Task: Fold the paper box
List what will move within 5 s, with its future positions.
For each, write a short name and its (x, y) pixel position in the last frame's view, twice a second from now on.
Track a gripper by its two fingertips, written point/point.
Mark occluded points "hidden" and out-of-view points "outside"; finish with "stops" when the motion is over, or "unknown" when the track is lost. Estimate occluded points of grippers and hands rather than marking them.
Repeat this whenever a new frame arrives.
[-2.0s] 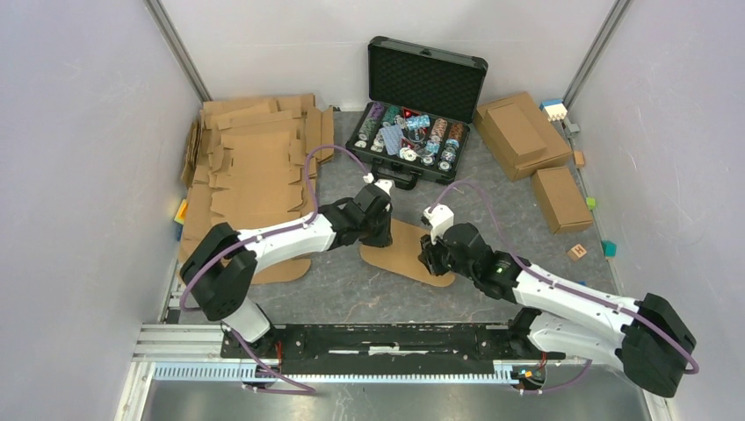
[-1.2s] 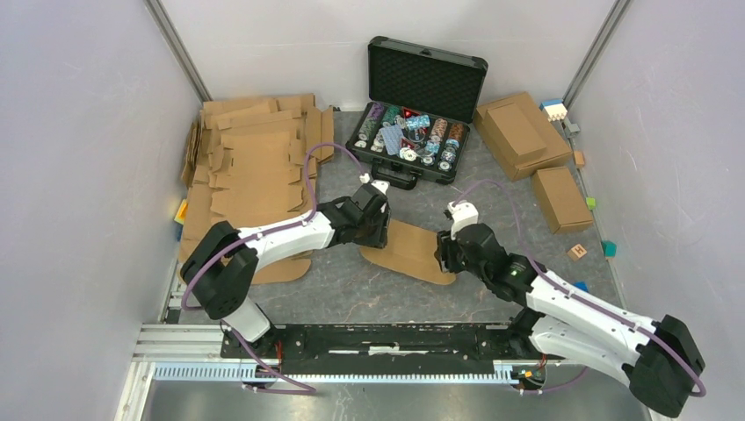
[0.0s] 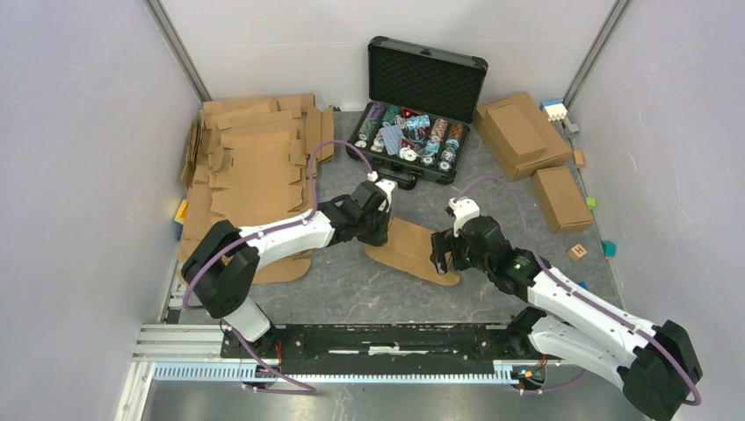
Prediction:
brown cardboard box: (412, 250) (413, 251) (414, 251) (410, 251) (407, 250) (411, 248) (409, 253) (406, 248) (407, 244) (411, 241) (418, 234)
robot's left gripper: (384, 239)/(386, 240) (382, 239)/(386, 241) (369, 240)/(377, 243) (362, 273)/(362, 273) (375, 272)/(375, 272) (383, 267)/(383, 267) (377, 270)/(377, 270) (382, 270)/(382, 270) (390, 264)/(390, 264) (398, 257)/(398, 257) (409, 246)/(409, 246)
robot's right gripper: (432, 256)/(459, 245) (425, 247)/(452, 232) (429, 232)/(434, 229) (429, 227)/(429, 227) (430, 231)/(430, 231) (429, 226)/(429, 226) (429, 240)/(436, 237) (426, 234)/(427, 234) (426, 232)/(427, 232) (427, 232)/(427, 232) (433, 227)/(434, 227)

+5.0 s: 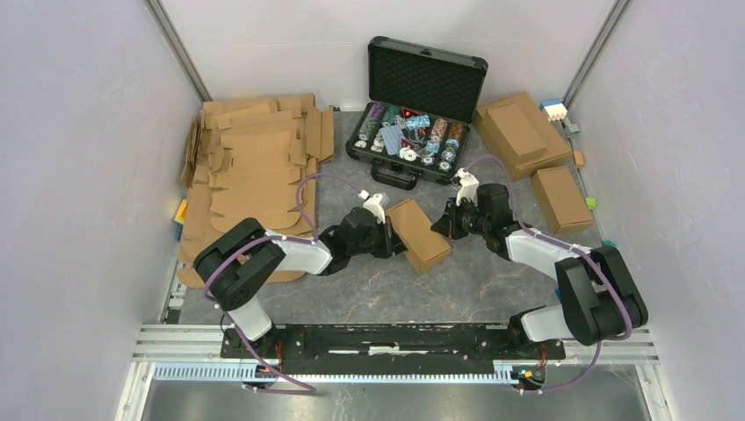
brown cardboard box: (418, 235) (424, 229) (420, 230) (419, 230) (423, 229) (436, 225) (431, 229) (418, 244) (413, 247) (415, 247) (423, 247)
robot's left gripper: (408, 246)/(408, 246) (415, 234)/(415, 234) (389, 248)/(389, 248) (393, 253)/(393, 253) (409, 246)/(409, 246) (418, 232)/(418, 232) (420, 242)/(420, 242) (402, 262)/(402, 262) (400, 261)/(400, 261) (401, 260)/(401, 260) (408, 255)/(408, 255)
robot's right gripper: (433, 227)/(433, 227) (442, 225)/(442, 225) (441, 225)/(441, 225) (441, 225)/(441, 225) (441, 225)/(441, 225) (445, 238)/(451, 237) (437, 246)/(443, 244) (425, 252)/(434, 247) (426, 248)/(441, 239) (420, 246)/(438, 236) (435, 246)/(452, 240)

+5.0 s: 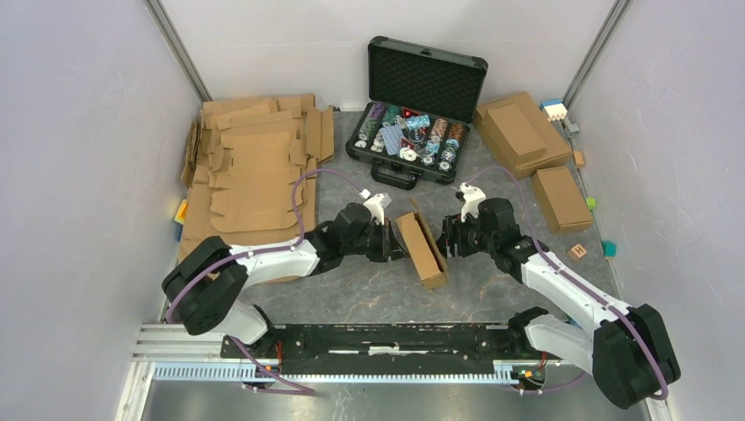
brown cardboard box: (423, 247) (424, 247) (432, 250) (441, 252) (450, 256) (456, 256) (434, 254) (418, 265) stops
robot's left gripper: (407, 255)/(408, 255) (411, 254)/(411, 254) (416, 253)/(417, 253) (429, 259)/(429, 259) (436, 260)/(437, 261) (431, 255)/(432, 255) (370, 230)/(381, 230) (374, 225)/(389, 235) (379, 226)/(392, 239) (384, 234)/(387, 237) (385, 236)/(387, 238)
robot's right gripper: (434, 245)/(451, 239) (441, 235)/(461, 227) (426, 246)/(445, 236) (427, 256)/(448, 245) (435, 264)/(455, 252) (449, 260)/(465, 251) (424, 264)/(434, 253) (413, 273)/(420, 261) stops

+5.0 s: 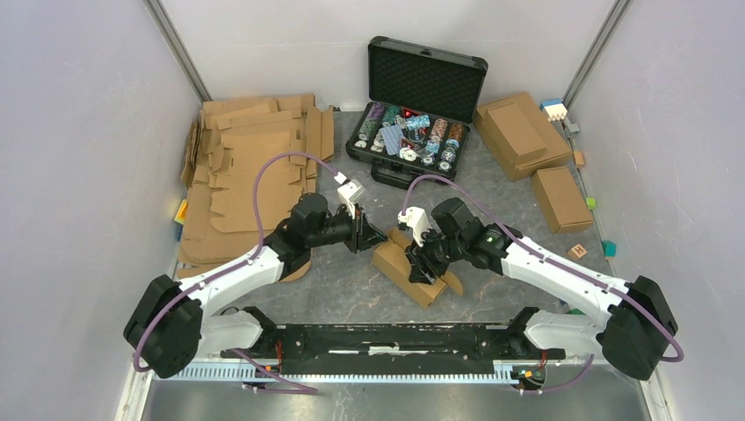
robot's right gripper: (410, 277)/(417, 265) (412, 277)/(419, 264) (412, 278)/(423, 258) (418, 277)/(428, 260) (419, 273)/(429, 259) (419, 269)/(429, 255) (420, 265)/(438, 245) (420, 265)/(443, 241) (426, 270)/(437, 256) stops

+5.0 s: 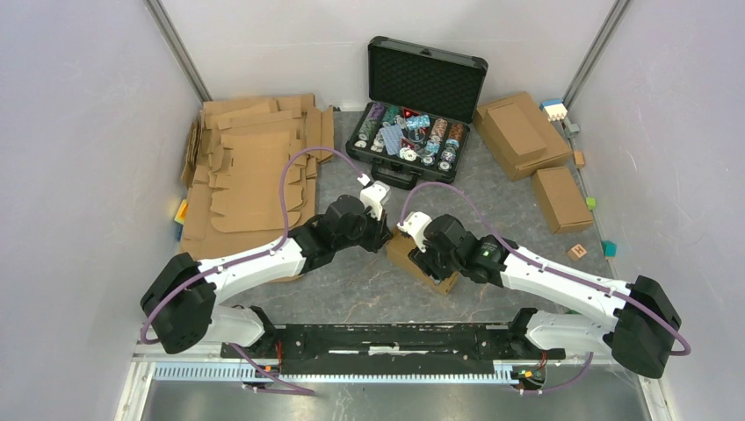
brown cardboard box: (423, 261) (421, 261) (412, 250) (404, 243) (397, 245) (398, 245) (399, 245) (400, 244) stops
robot's left gripper: (390, 233)/(392, 234) (391, 234)/(391, 234) (375, 225)/(375, 225) (367, 225)/(367, 225) (364, 228)/(364, 228) (365, 228)/(365, 228) (365, 228)/(365, 228) (365, 228)/(365, 228) (367, 229)/(367, 229) stops
robot's right gripper: (425, 271)/(435, 257) (424, 269)/(435, 255) (411, 257)/(422, 242) (406, 245)/(428, 220) (426, 245)/(452, 226) (439, 246)/(457, 236) (436, 243)/(450, 237) stops

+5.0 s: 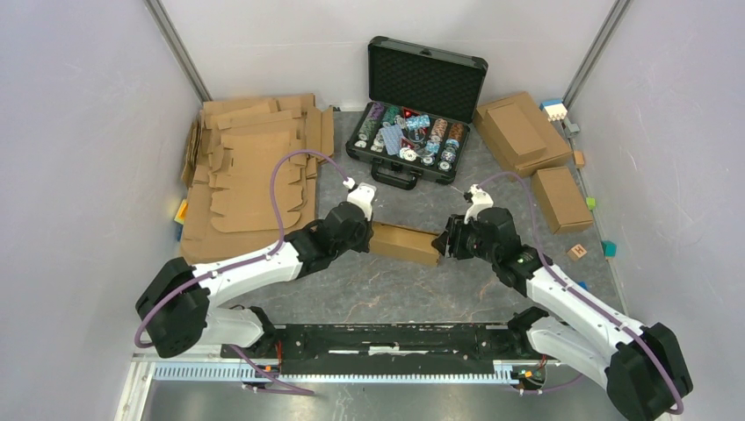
robot's right gripper: (433, 242)/(445, 241) (434, 242)/(444, 242) (439, 241)/(442, 241) (439, 241)/(448, 241) (444, 239)/(447, 239) (445, 234)/(450, 234) stops

